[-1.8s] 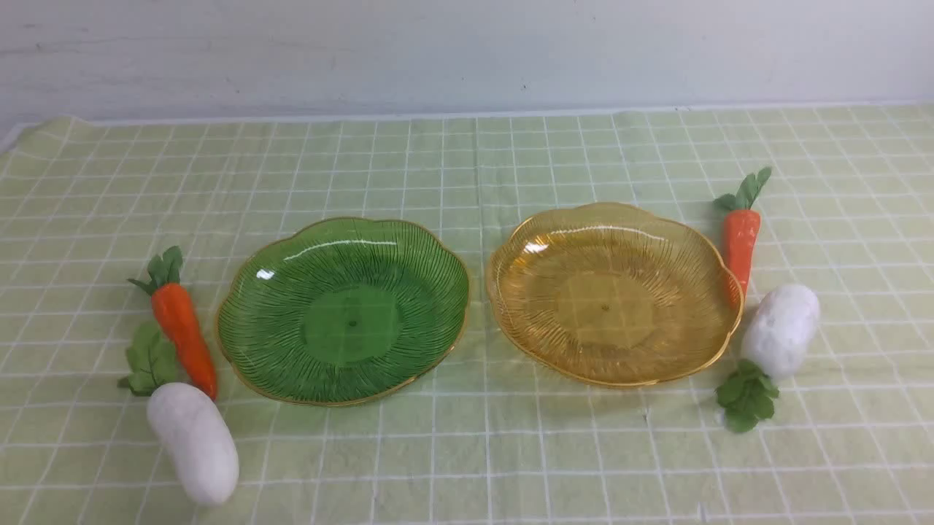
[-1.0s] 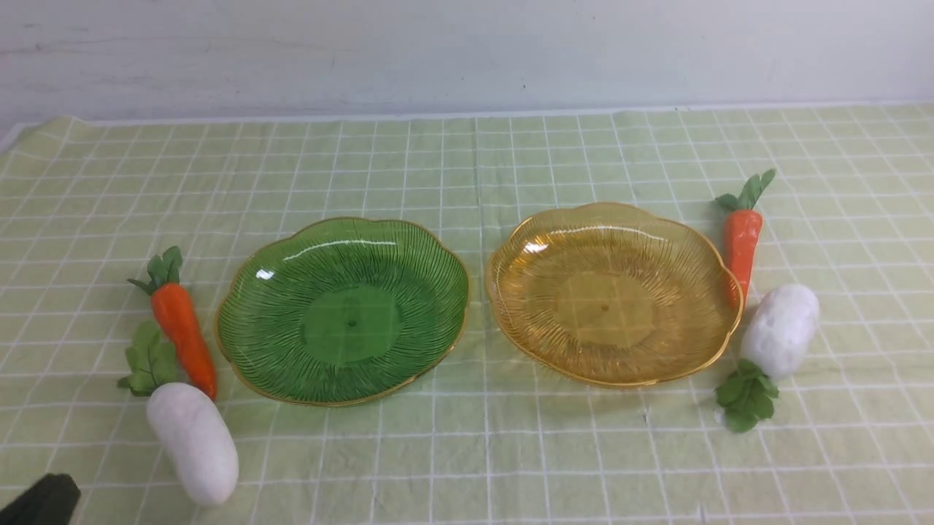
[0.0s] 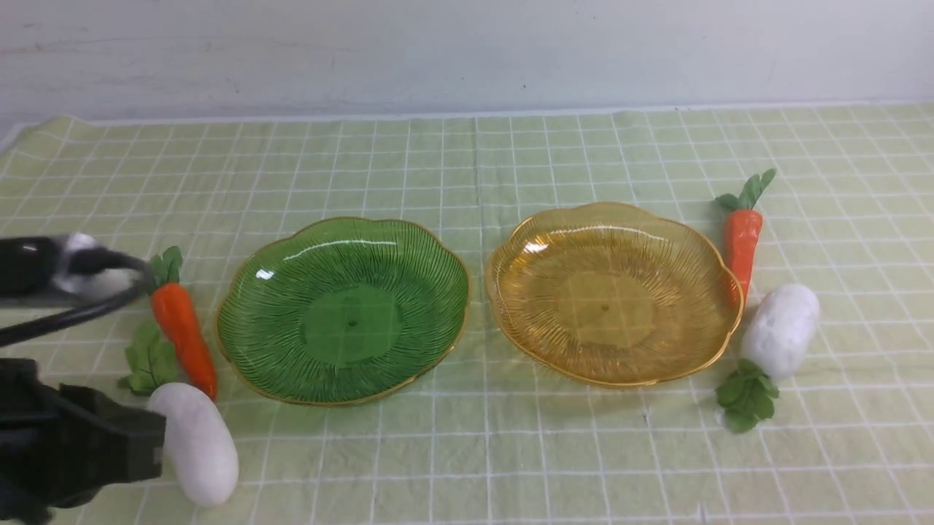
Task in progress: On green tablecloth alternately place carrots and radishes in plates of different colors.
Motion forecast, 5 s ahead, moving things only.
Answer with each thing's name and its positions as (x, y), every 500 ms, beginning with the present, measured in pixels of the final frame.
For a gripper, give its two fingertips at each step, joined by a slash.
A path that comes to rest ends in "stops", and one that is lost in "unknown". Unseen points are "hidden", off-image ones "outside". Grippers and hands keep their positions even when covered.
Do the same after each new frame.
orange carrot with leaves: (180, 324) (180, 324) (181, 323) (185, 322) hidden (185, 322) (185, 322) (185, 322) (185, 322) (178, 330) (139, 344)
white radish with leaves: (182, 423) (182, 423) (180, 427) (186, 419) (305, 304) (532, 254) (599, 291) (585, 290) (558, 280) stops
white radish with leaves: (772, 350) (772, 350) (772, 350) (772, 350) (772, 350) (771, 350) (818, 328) (734, 276) (630, 281) (618, 288) (651, 299)
robot's left gripper: (153, 425)/(153, 425) (170, 416)/(174, 416) (163, 430)/(240, 420) (139, 478)/(194, 473) (307, 315)/(357, 326) (515, 277)/(557, 291) (530, 278)/(586, 300) (314, 168)/(314, 168) (134, 233)/(135, 233) (128, 317)/(190, 296) (113, 326)/(144, 320)
robot's right gripper: outside outside outside outside (862, 366)/(893, 375) (777, 314)/(842, 335) (782, 337)/(833, 350) (685, 246)/(730, 259) (679, 245)/(744, 253) (739, 188)/(799, 196) (728, 225)/(779, 237)

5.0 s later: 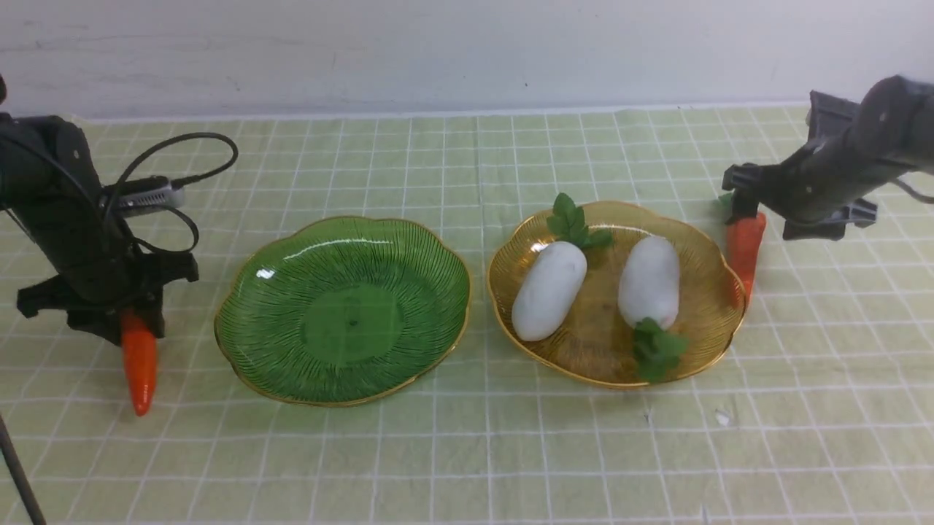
orange carrot with leaves: (139, 344) (236, 264) (318, 302) (327, 317) stops
orange carrot with leaves: (744, 241) (799, 166) (540, 192) (397, 290) (378, 312) stops
robot's left gripper: (113, 326)/(144, 320) (223, 217)/(252, 215) (257, 286)/(313, 282) (204, 229)/(205, 229) (152, 313)/(152, 313) (38, 385)/(38, 385) (65, 399)/(65, 399) (88, 417)/(88, 417) (85, 422)/(85, 422) outside outside
robot's right gripper: (728, 225)/(779, 237) (778, 193)/(808, 202) (513, 158)/(541, 167) (374, 245)/(423, 263) (596, 51)/(598, 52) outside outside outside stops

